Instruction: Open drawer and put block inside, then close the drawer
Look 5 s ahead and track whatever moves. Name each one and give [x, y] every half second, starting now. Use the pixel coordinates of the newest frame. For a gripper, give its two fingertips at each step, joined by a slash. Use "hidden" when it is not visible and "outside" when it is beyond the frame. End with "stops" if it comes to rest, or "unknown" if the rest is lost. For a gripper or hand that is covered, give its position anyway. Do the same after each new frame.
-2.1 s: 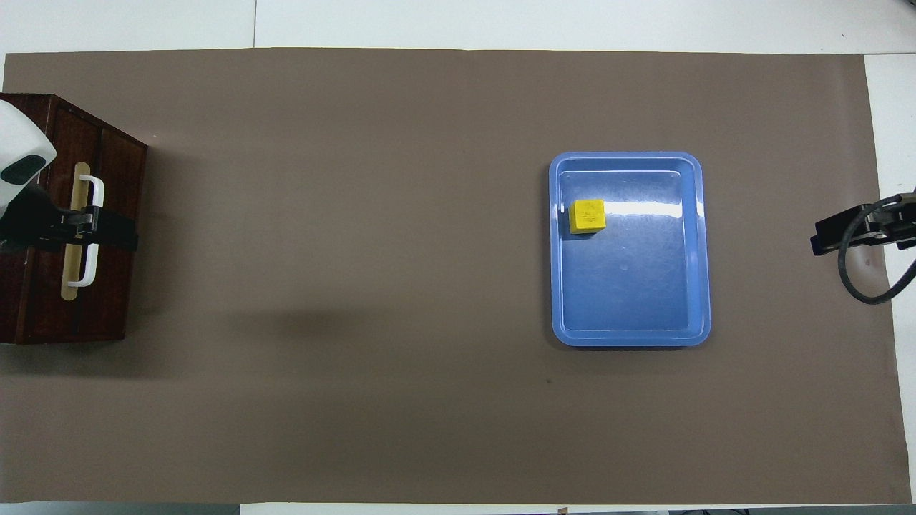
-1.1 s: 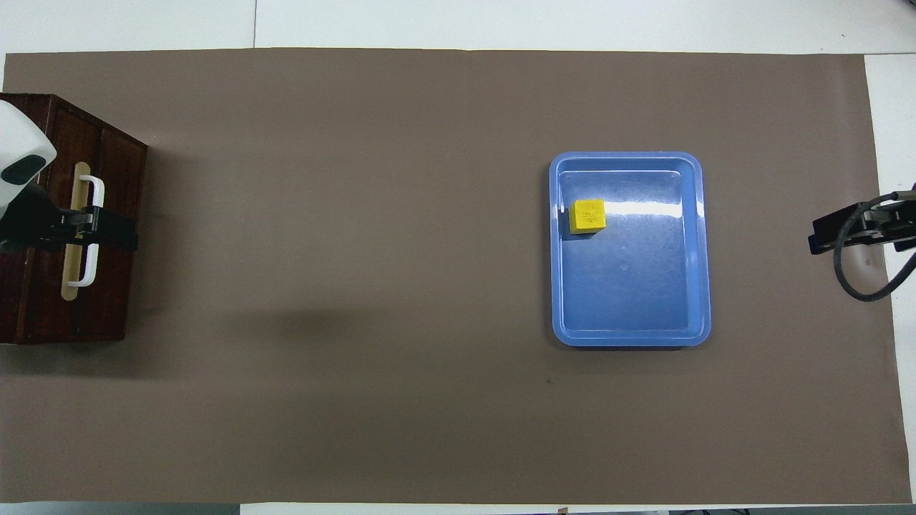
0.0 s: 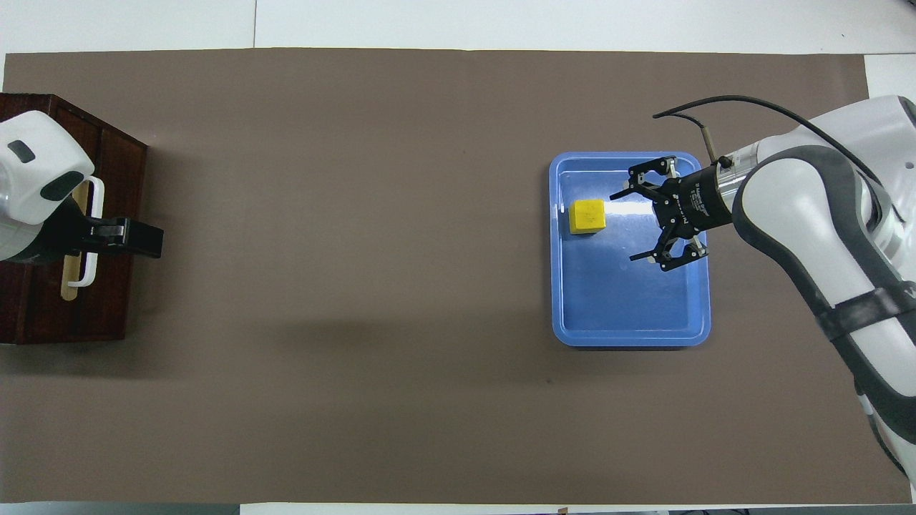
yellow block: [587, 216] [587, 216] [587, 216] [587, 216] [587, 216] [587, 216] [587, 216] [591, 205] [609, 194] [626, 192] [597, 195]
wooden drawer with white handle: [23, 225] [23, 225] [23, 225] [23, 225] [23, 225] [32, 224] [63, 223] [93, 223] [102, 223] stops
robot's left gripper: [150, 243]/[71, 240] [192, 226]/[121, 214] [134, 210]/[61, 198] [139, 222]/[70, 210] [148, 227]/[81, 215] [158, 226]/[93, 212] [198, 226]/[137, 209] [234, 230]/[175, 210] [245, 232]/[188, 211] [228, 216]/[165, 190] [247, 185]/[174, 186]
robot's right gripper: [623, 255]/[607, 201] [609, 242]/[599, 190] [606, 238]/[595, 187] [605, 238]/[594, 188] [601, 238]/[591, 190] [601, 239]/[591, 191] [594, 231]/[588, 203] [595, 219]/[589, 190] [618, 205]/[608, 172] [644, 213]/[632, 174] [612, 215]/[601, 172]

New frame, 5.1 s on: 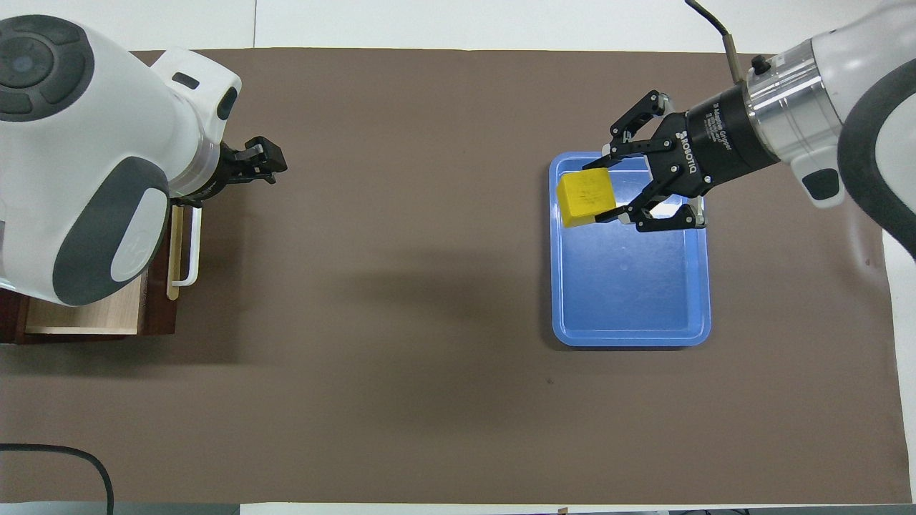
yellow block: [587, 196] [509, 194] [449, 202] [398, 213] [395, 213] [395, 213] [395, 214] [395, 216] [391, 216] [342, 206] [211, 178]
robot's left gripper: [262, 175]/[192, 194] [281, 158]/[259, 224] [299, 164]/[299, 234] [351, 176]/[356, 246] [363, 178]/[367, 248] [376, 184]/[380, 253] [385, 197]/[387, 239] [385, 198]/[387, 238] [382, 197]/[384, 237] [340, 189]/[339, 227] [187, 157]/[180, 194]
robot's right gripper: [601, 216]/[590, 174] [516, 211]/[510, 167] [455, 218]/[451, 175] [407, 232]/[404, 190] [406, 233]/[402, 191] [406, 234]/[403, 192] [405, 237]/[402, 195] [405, 237]/[402, 195] [409, 242]/[407, 179] [477, 207]/[479, 133] [648, 202]/[625, 131]

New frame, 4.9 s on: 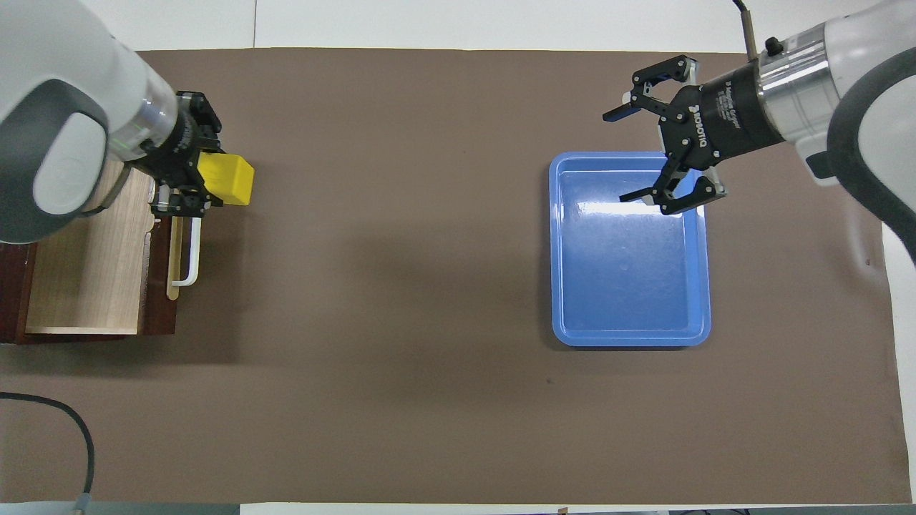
yellow block: [226, 179] [144, 175] [101, 204] [117, 222] [119, 224] [116, 222] [123, 224] stops
robot's left gripper: [218, 159]/[212, 197] [91, 154]/[83, 191] [94, 185]/[87, 219] [112, 204]/[105, 237] [111, 204]/[107, 237] [110, 206]/[108, 239] [120, 207]/[118, 240] [122, 200]/[118, 247] [117, 149]/[109, 217] [208, 175]/[199, 237] [185, 186]/[174, 245]
robot's right gripper: [624, 196]/[609, 123] [744, 217]/[685, 178] [836, 209]/[759, 207] [913, 251]/[827, 260] [900, 244]/[819, 251] [911, 254]/[829, 259] stops

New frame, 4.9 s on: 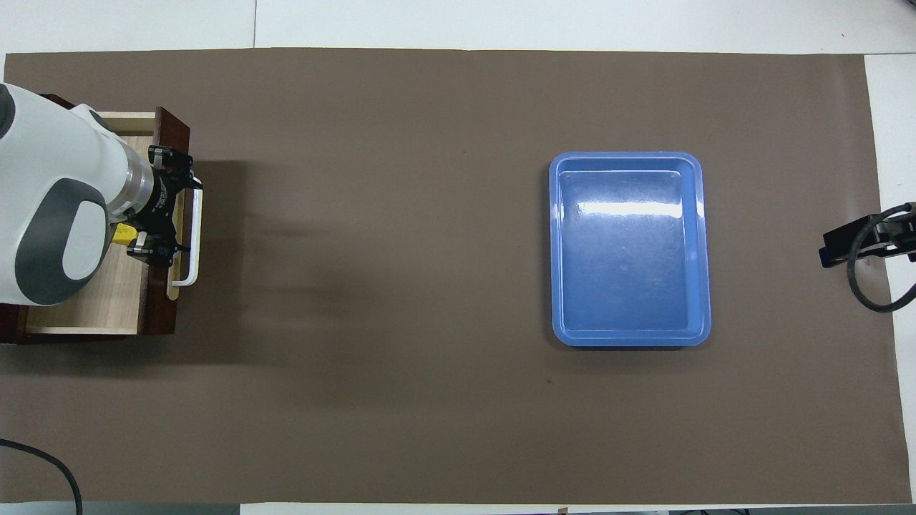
yellow block: [126, 226] [110, 228] [93, 229] hidden hidden hidden hidden hidden hidden hidden hidden
wooden drawer with white handle: [103, 223] [96, 225] [76, 226] [23, 225] stops
robot's left gripper: [192, 185]/[181, 243] [166, 188]/[152, 246] [117, 184]/[105, 242] [60, 186]/[49, 246] [58, 187]/[46, 247] [85, 177]/[62, 238] [109, 197]/[49, 238] [121, 198]/[56, 230] [125, 209]/[54, 227] [111, 244]/[35, 254] [110, 241]/[33, 251]

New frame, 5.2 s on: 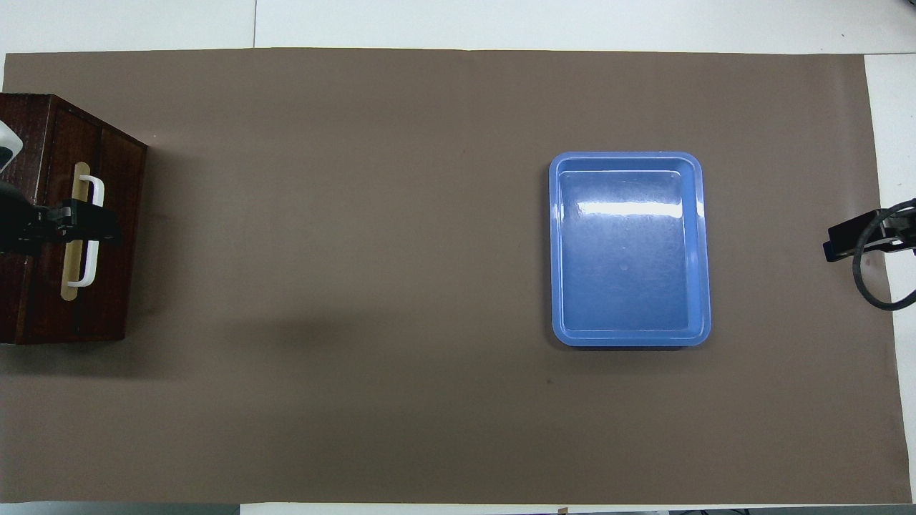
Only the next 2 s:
robot's left gripper: [109, 231]/[32, 242] [100, 229]/[24, 240] [112, 232]/[35, 242] [121, 236]/[44, 244] [133, 237]/[57, 243]

